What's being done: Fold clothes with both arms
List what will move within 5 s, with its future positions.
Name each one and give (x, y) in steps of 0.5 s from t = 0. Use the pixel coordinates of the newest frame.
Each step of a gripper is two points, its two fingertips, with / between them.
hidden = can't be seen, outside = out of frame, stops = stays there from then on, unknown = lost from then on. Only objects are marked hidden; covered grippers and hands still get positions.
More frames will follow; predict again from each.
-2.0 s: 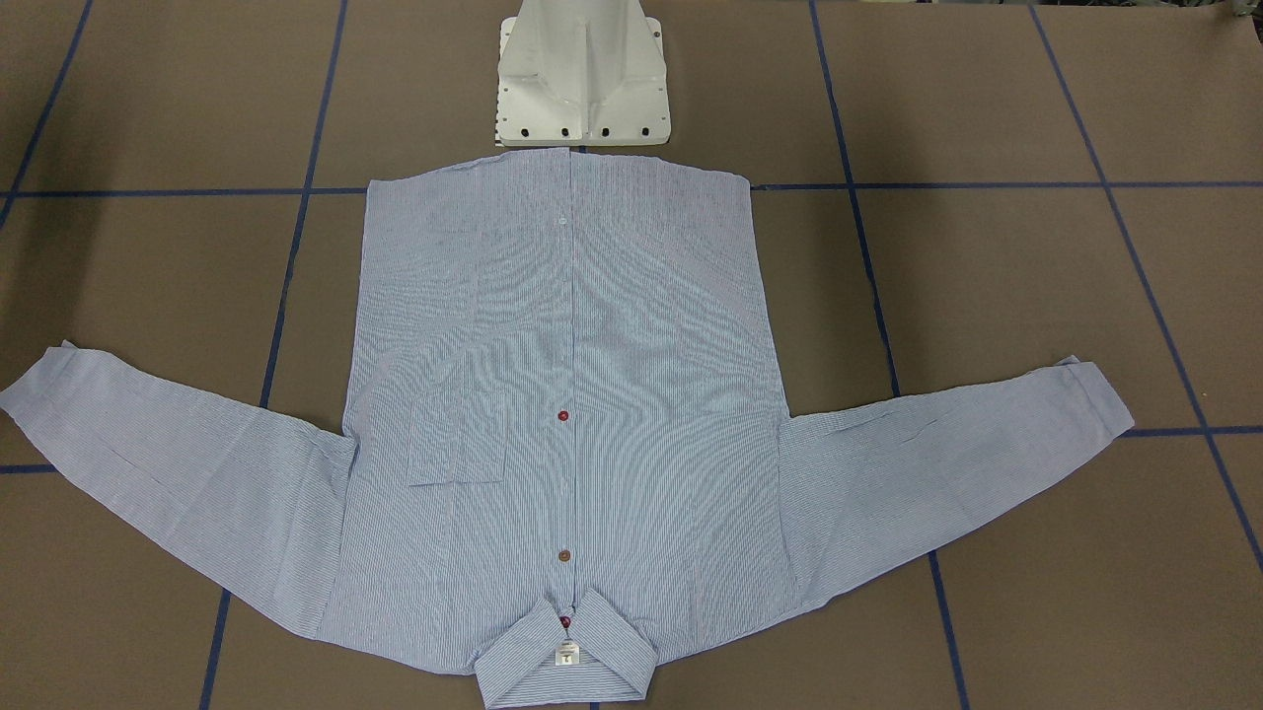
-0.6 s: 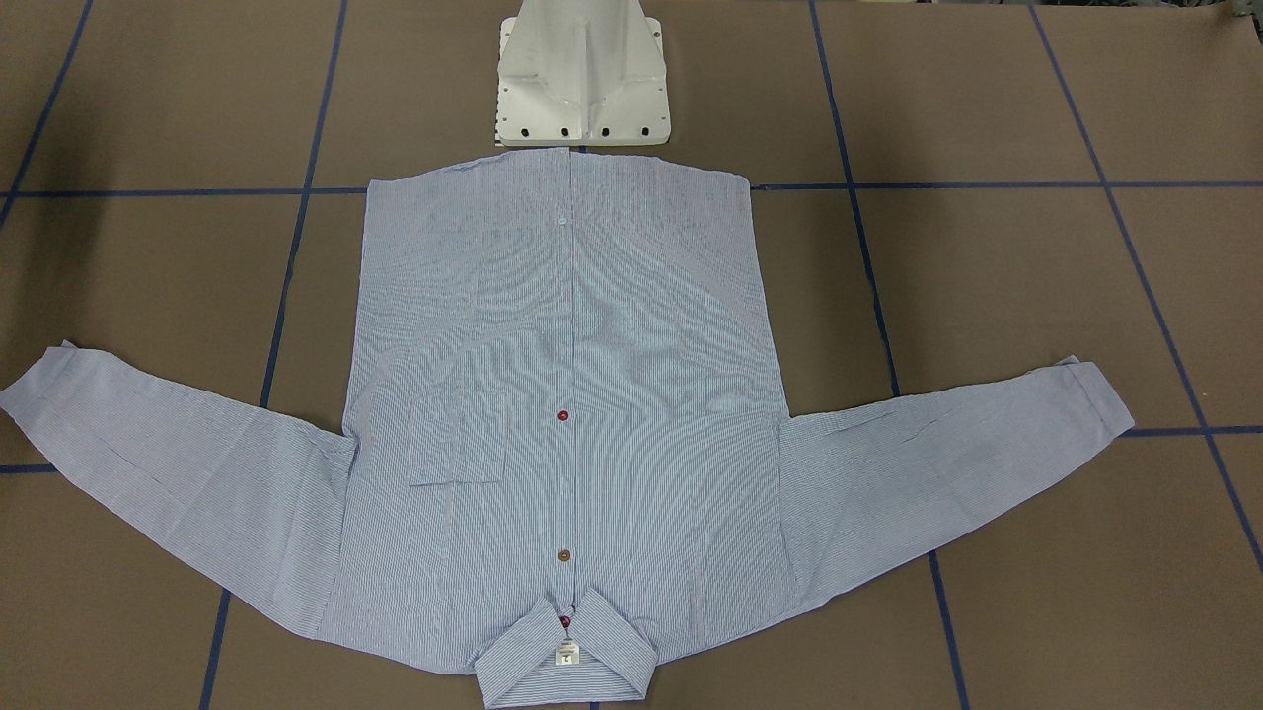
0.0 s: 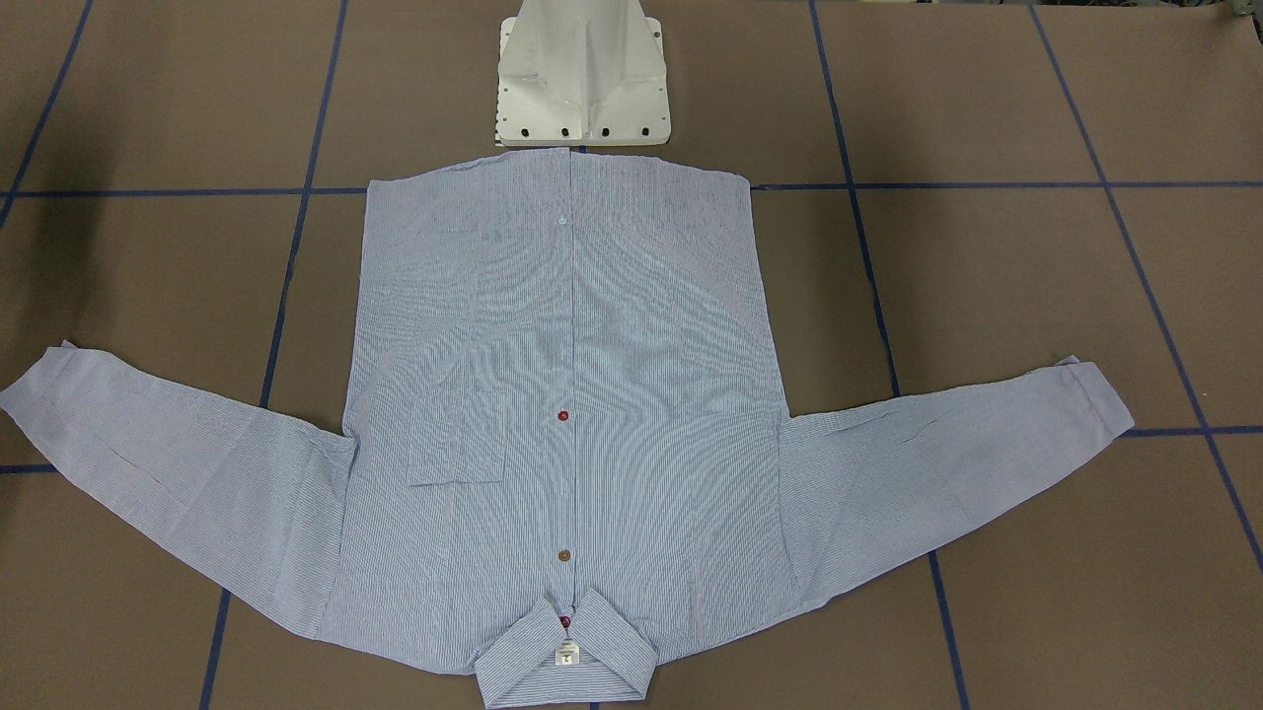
light blue striped shirt: (562, 430) (562, 430) (562, 430) (563, 430) (563, 430) (564, 430) (574, 431) (587, 431) (608, 428) (630, 425) (634, 424)
robot's right gripper: outside (42, 348)/outside (60, 354)/(9, 338) (70, 361)/(23, 346) (73, 362)/(40, 350) (71, 358)/(71, 358) (97, 365)/(96, 365) (254, 387)/(254, 387) (487, 416)/(487, 416) (632, 436)/(632, 436) (679, 429)/(678, 429)

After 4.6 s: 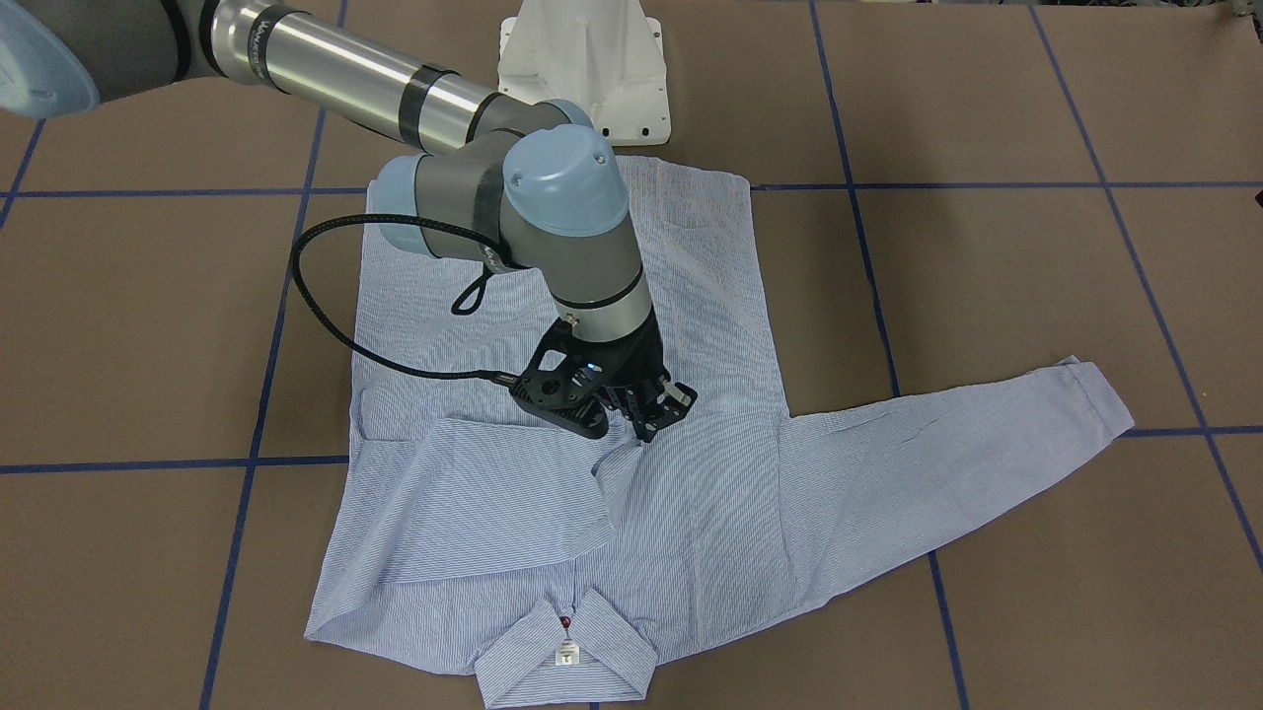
robot's left gripper: outside outside/(1261, 206) outside/(1261, 207) outside/(1198, 243) (1218, 330)/(1160, 325) (1157, 363)/(1109, 359) (1117, 365)/(1077, 362) (1103, 368)/(1070, 366) (1091, 378)/(1072, 377) (1059, 379)/(1058, 379) (921, 411)/(921, 411)
robot's right gripper: (646, 436)/(645, 436) (682, 428)/(681, 427) (696, 432)/(680, 427) (735, 423)/(669, 404) (639, 448)/(571, 427) (466, 439)/(403, 421) (389, 441)/(326, 423) (380, 444)/(316, 425) (375, 444)/(313, 426) (338, 430)/(276, 413) (200, 415)/(135, 402)

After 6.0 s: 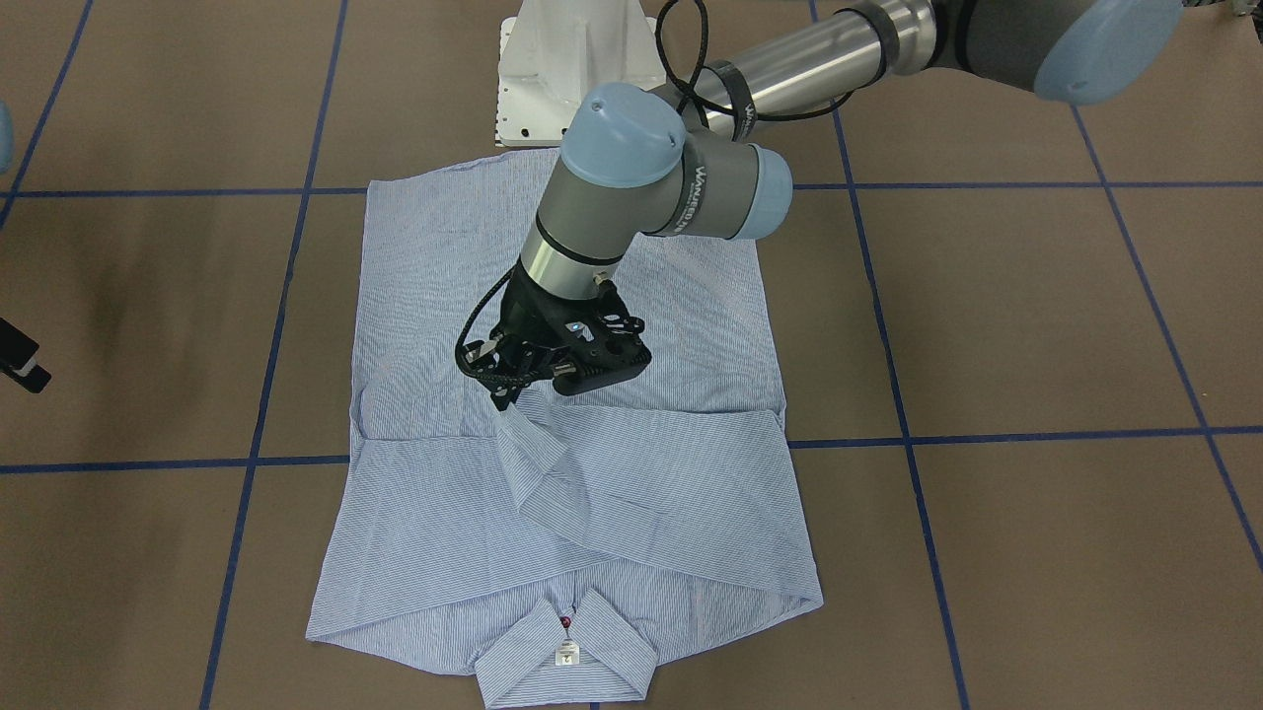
robot's left gripper: (501, 406)/(500, 406) (467, 396)/(466, 396) (461, 386)/(416, 395) (515, 351)/(440, 359) (654, 305)/(587, 298) (762, 296)/(697, 286) (806, 300)/(743, 293) stops
robot's right gripper: (41, 386)/outside (37, 384)/outside (37, 377)/outside (130, 330)/(67, 324) (300, 258)/(244, 249) (383, 211)/(337, 197) (398, 195)/(358, 176) stops

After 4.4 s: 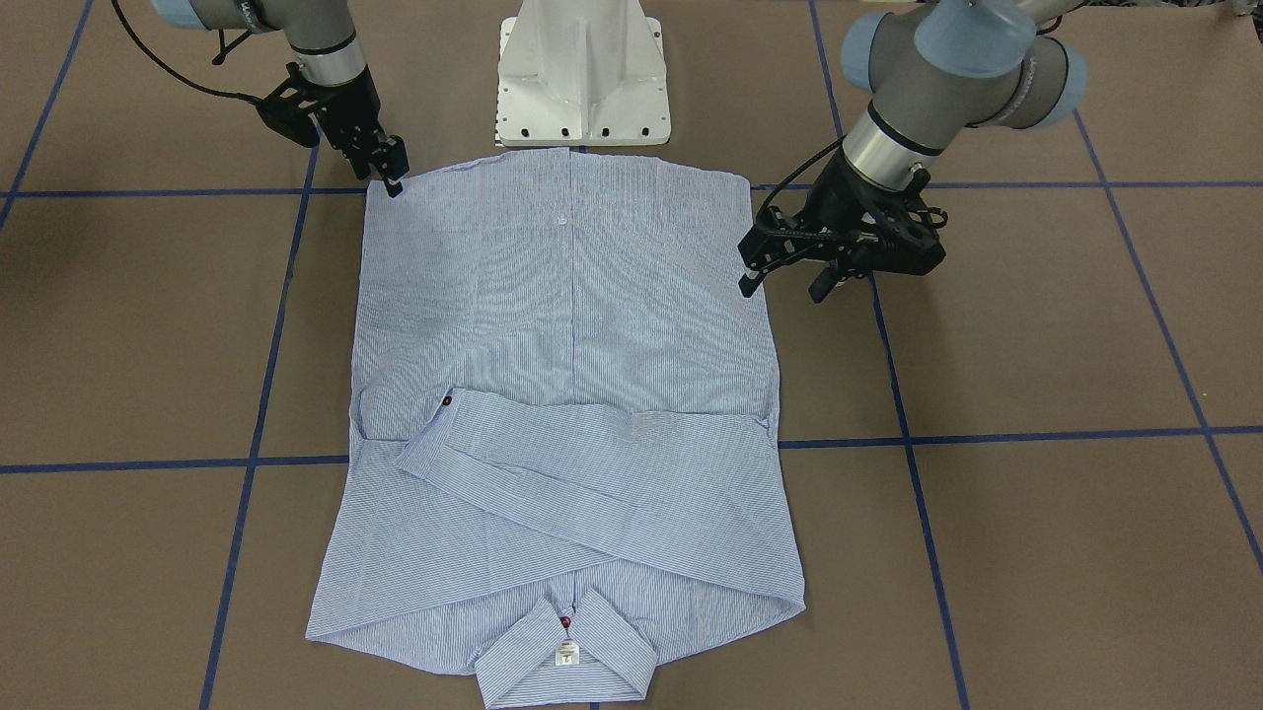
robot's left gripper: (809, 300)/(745, 294) (808, 299)/(743, 294) (806, 299)/(742, 293) (802, 294)/(738, 288) (798, 269)/(737, 264) (795, 239)/(741, 245) (773, 204)/(725, 215) (761, 188)/(717, 199) (761, 187)/(724, 197) stops

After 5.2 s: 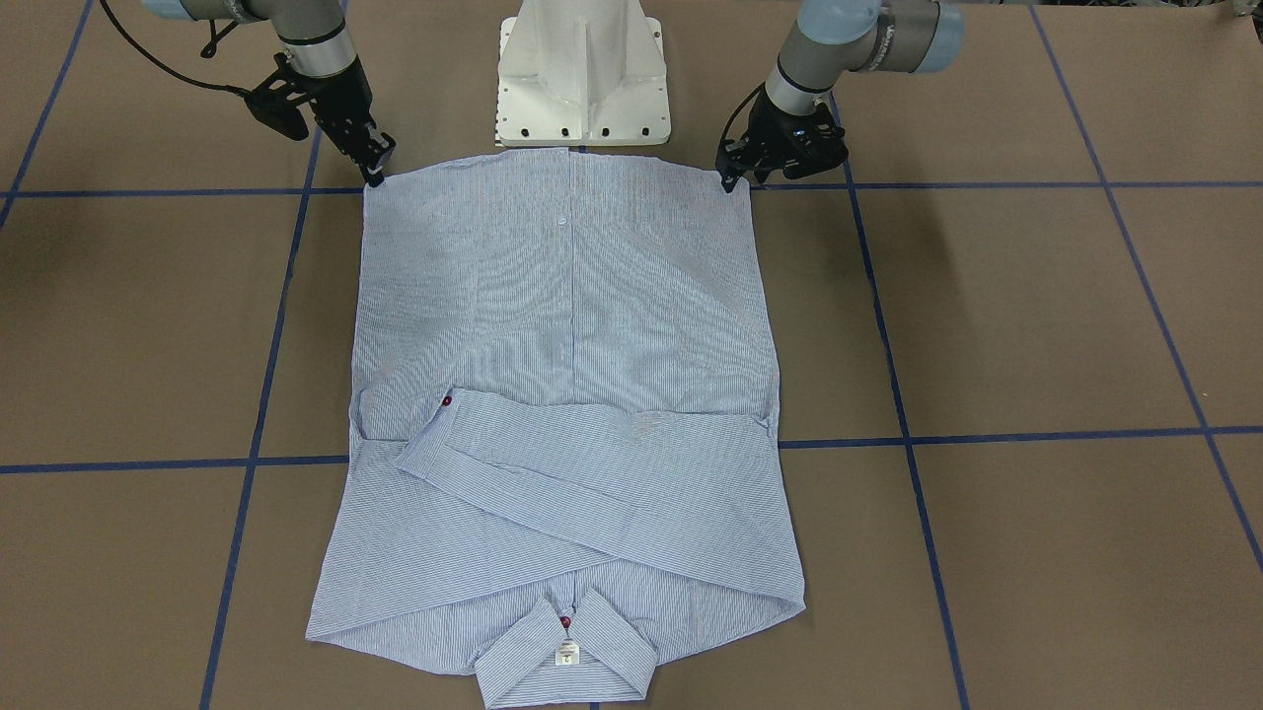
light blue striped shirt: (562, 418) (562, 417) (562, 417) (562, 414) (561, 402) (559, 390) (558, 381) (559, 393) (561, 426) (562, 463) (563, 484)
robot's left gripper: (755, 182)/(724, 190) (748, 185)/(731, 189) (734, 176)/(733, 176) (734, 168)/(733, 168) (733, 138)/(733, 138) (738, 110)/(738, 110) (754, 154)/(754, 155) (784, 178)/(784, 178) (798, 217)/(797, 218) (797, 321)/(796, 321) (808, 432)/(807, 432)
robot's right gripper: (377, 186)/(377, 186) (376, 186)/(376, 186) (374, 188)/(373, 187) (371, 187)/(371, 187) (371, 160)/(371, 160) (358, 162)/(358, 162) (309, 196)/(308, 196) (307, 200)/(306, 200) (308, 246)/(307, 246) (313, 339)/(313, 339) (315, 427)/(315, 427)

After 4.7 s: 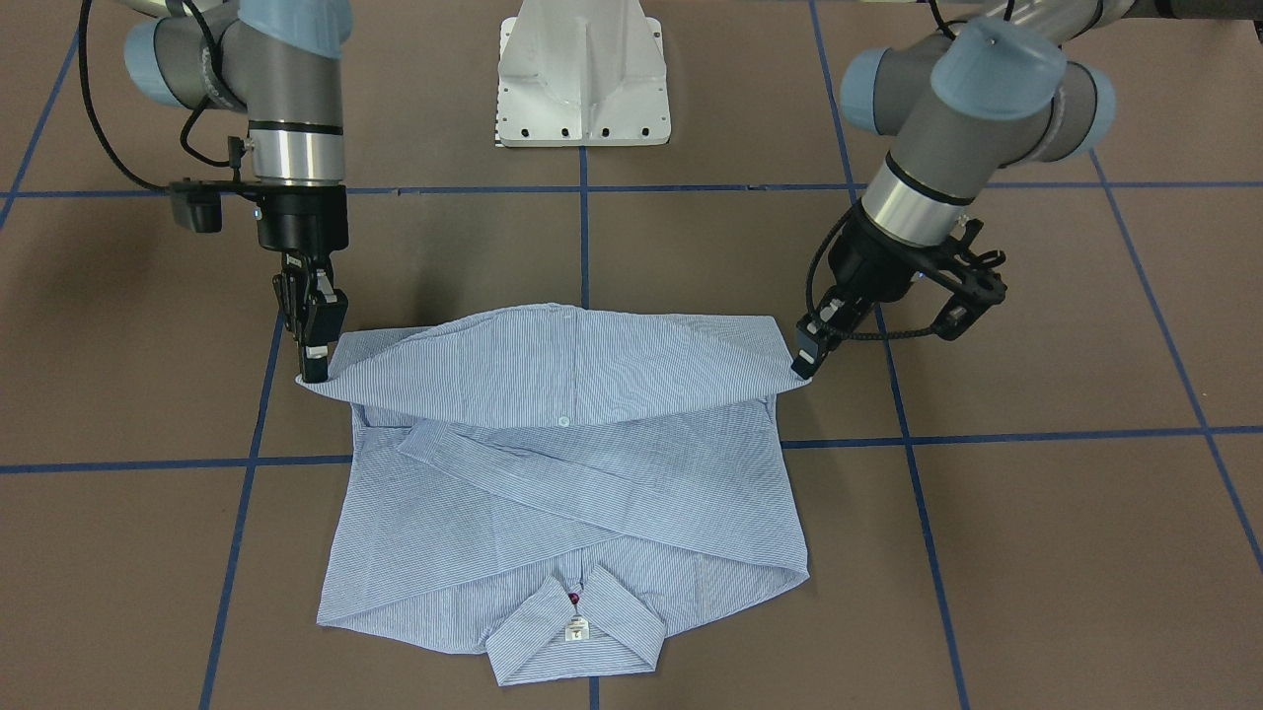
robot's left gripper: (801, 374)/(801, 375) (808, 467)/(807, 467) (811, 526)/(810, 526) (826, 559)/(825, 560) (863, 574)/(829, 592) (889, 536)/(832, 560) (910, 499)/(852, 514) (916, 495)/(857, 510) stops
robot's right gripper: (314, 383)/(314, 383) (321, 456)/(320, 456) (326, 500)/(325, 499) (332, 540)/(331, 540) (323, 604)/(308, 585) (342, 595)/(298, 547) (352, 424)/(310, 393) (383, 368)/(345, 339) (387, 371)/(353, 344) (393, 376)/(362, 351) (387, 376)/(370, 362)

